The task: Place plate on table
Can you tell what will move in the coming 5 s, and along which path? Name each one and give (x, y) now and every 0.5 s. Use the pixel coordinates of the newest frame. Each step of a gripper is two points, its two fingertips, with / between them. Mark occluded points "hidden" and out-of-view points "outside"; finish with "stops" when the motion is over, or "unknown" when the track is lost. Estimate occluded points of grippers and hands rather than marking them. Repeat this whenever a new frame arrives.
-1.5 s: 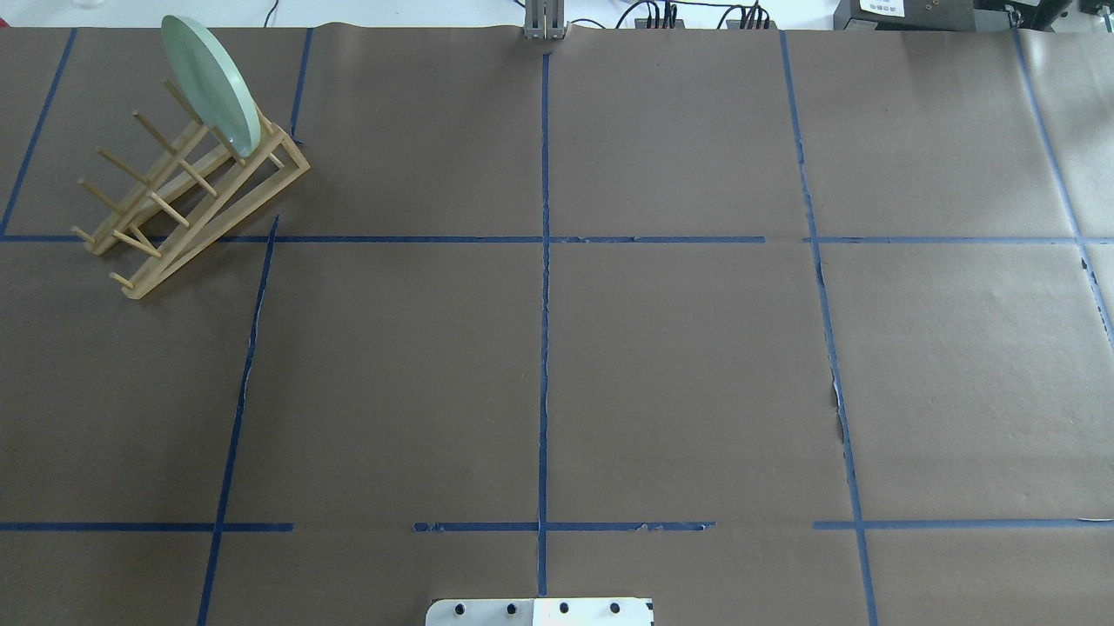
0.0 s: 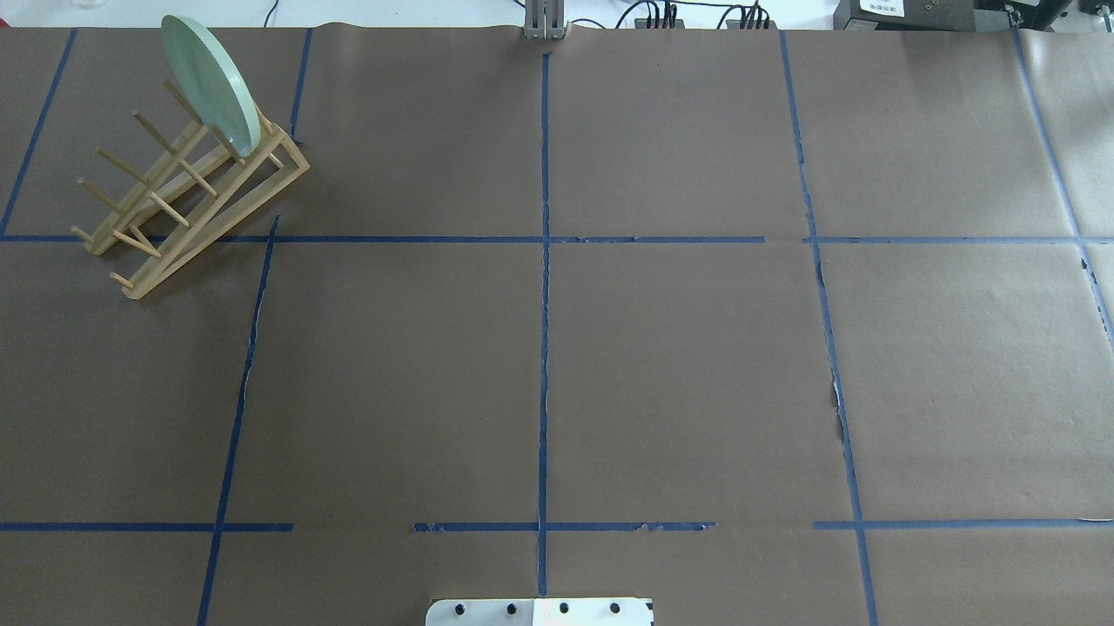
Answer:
pale green plate: (211, 85) (211, 85) (211, 85) (211, 85) (211, 78) (212, 40) (212, 2) (322, 50) (377, 195) (362, 310) (366, 353)
robot's left gripper: outside outside/(17, 13) (93, 30)/outside (169, 58)/outside (189, 42)/(197, 15) outside outside outside (416, 141)/(420, 138) (413, 284)/(417, 283) (413, 316)/(433, 311)

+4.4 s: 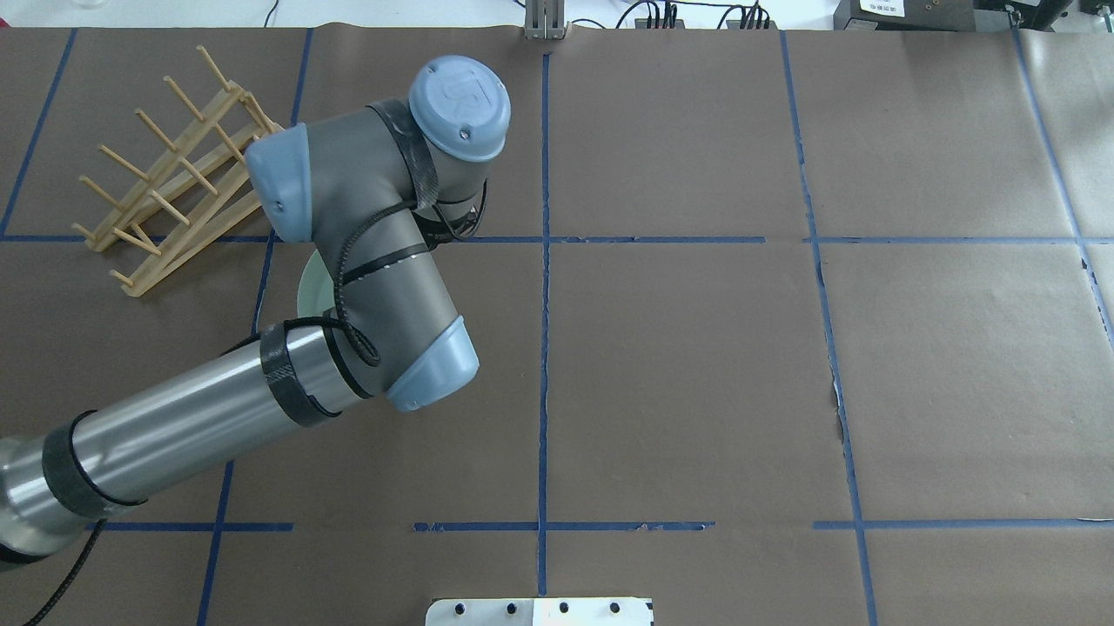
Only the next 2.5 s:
pale green plate: (360, 296) (365, 348) stops
robot's left gripper: (414, 256)/(418, 254) (417, 315)/(423, 313) (387, 283)/(452, 273) (226, 134)/(306, 142) outside outside

